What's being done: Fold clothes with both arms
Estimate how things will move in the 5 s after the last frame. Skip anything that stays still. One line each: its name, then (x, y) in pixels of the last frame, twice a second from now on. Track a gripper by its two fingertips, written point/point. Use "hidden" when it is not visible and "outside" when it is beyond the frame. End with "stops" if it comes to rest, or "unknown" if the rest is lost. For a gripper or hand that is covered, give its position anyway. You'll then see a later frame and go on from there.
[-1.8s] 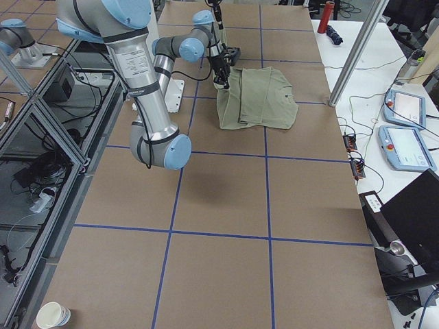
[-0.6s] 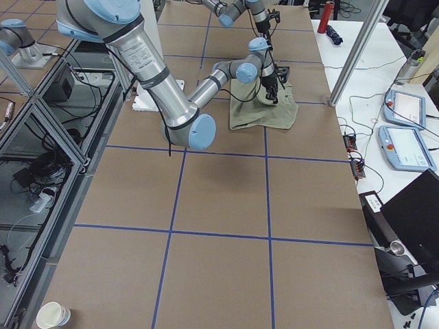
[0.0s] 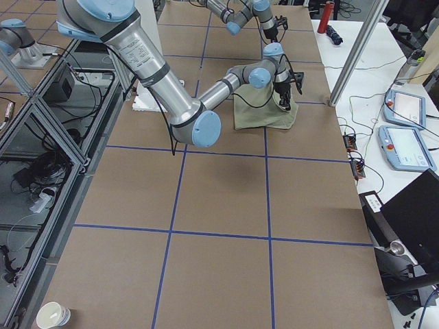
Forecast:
olive green shirt: (265, 96) (265, 97) (265, 97) (265, 97) (265, 97) (265, 97) (265, 97) (265, 97) (268, 94) (272, 89) (277, 86)
robot's left gripper: (278, 55)/(278, 55) (283, 60)/(283, 60) (280, 58)/(280, 62) (260, 51)/(257, 56) (241, 61)/(240, 63) (235, 68)/(235, 70) (236, 70)/(236, 72) (236, 71)/(236, 71) (247, 63)/(247, 63) (272, 57)/(272, 57) (294, 57)/(294, 58)
robot's right gripper: (288, 110)/(288, 110) (291, 116)/(291, 116) (289, 114)/(288, 119) (280, 105)/(279, 117) (279, 103)/(277, 116) (279, 103)/(277, 116) (279, 103)/(277, 116) (279, 103)/(277, 116) (279, 103)/(277, 116) (278, 103)/(277, 116) (275, 99)/(274, 112)

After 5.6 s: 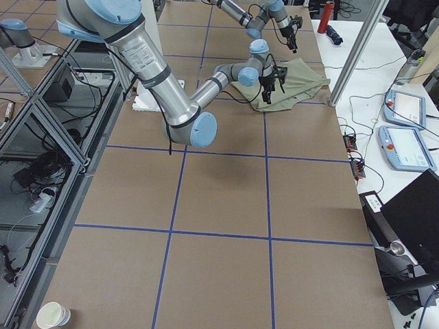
olive green shirt: (281, 85) (281, 85) (281, 85) (281, 85) (281, 84) (281, 84) (272, 89) (260, 95) (253, 99) stops
robot's left gripper: (295, 50)/(295, 54) (289, 44)/(287, 50) stops
robot's right gripper: (273, 92)/(269, 104) (275, 98)/(271, 106) (269, 103)/(266, 110) (267, 106)/(264, 113) (266, 109)/(265, 111) (264, 106)/(264, 106) (236, 100)/(236, 100) (214, 98)/(214, 98) (209, 96)/(207, 101) (206, 92)/(205, 102) (204, 101)/(205, 107)

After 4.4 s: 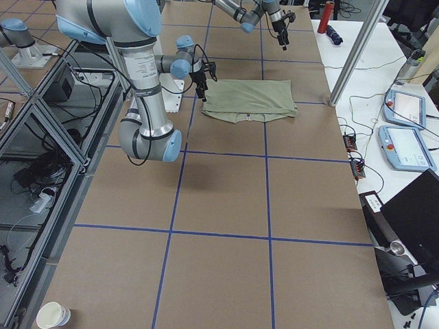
robot's right gripper: (206, 91)/(205, 101) (204, 100)/(205, 107) (204, 104)/(206, 108) (205, 102)/(207, 106) (206, 104)/(208, 107) (209, 105)/(209, 105) (207, 111)/(207, 111) (202, 115)/(201, 117) (211, 104)/(210, 113) (231, 99)/(232, 108) (239, 105)/(240, 113)

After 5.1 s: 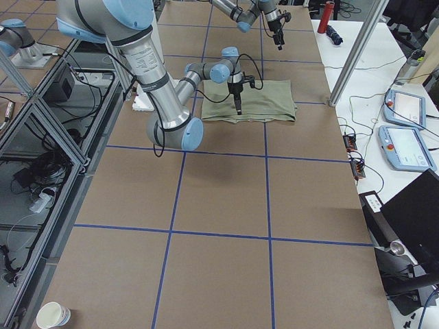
robot's left gripper: (282, 46)/(280, 51) (282, 46)/(280, 51) (282, 46)/(280, 51) (282, 46)/(280, 51) (279, 45)/(277, 49) (267, 46)/(265, 49) (245, 45)/(243, 46) (233, 52)/(234, 53) (226, 59)/(229, 59) (217, 68)/(220, 68) (211, 74)/(214, 75)
robot's right gripper: (239, 106)/(240, 115) (238, 110)/(239, 118) (240, 115)/(241, 123) (246, 122)/(249, 130) (243, 106)/(246, 116) (238, 97)/(239, 111) (238, 92)/(234, 107) (236, 89)/(231, 104) (234, 91)/(229, 107) stops

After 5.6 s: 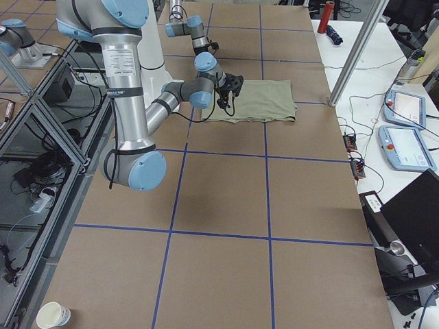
robot's right gripper: (235, 91)/(229, 107) (235, 91)/(229, 107) (235, 91)/(229, 107) (235, 91)/(229, 107) (234, 91)/(229, 108) (235, 91)/(229, 107) (233, 92)/(228, 108) (227, 94)/(219, 108) (217, 99)/(208, 110) (215, 105)/(205, 116) (214, 105)/(204, 116)

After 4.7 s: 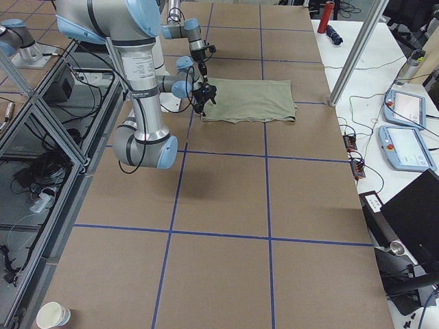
robot's left gripper: (206, 83)/(206, 83) (206, 83)/(206, 83) (206, 82)/(206, 83) (206, 82)/(206, 82) (202, 68)/(202, 68) (197, 52)/(197, 52) (222, 59)/(222, 59) (244, 63)/(244, 63) (252, 71)/(253, 71) (258, 72)/(258, 72) (263, 72)/(263, 72)
robot's right gripper: (214, 105)/(205, 116) (213, 106)/(204, 116) (213, 107)/(205, 115) (210, 108)/(210, 109) (210, 93)/(209, 94) (204, 83)/(204, 84) (223, 90)/(222, 90) (241, 94)/(240, 95) (252, 99)/(252, 100) (257, 98)/(257, 99) (260, 99)/(259, 100)

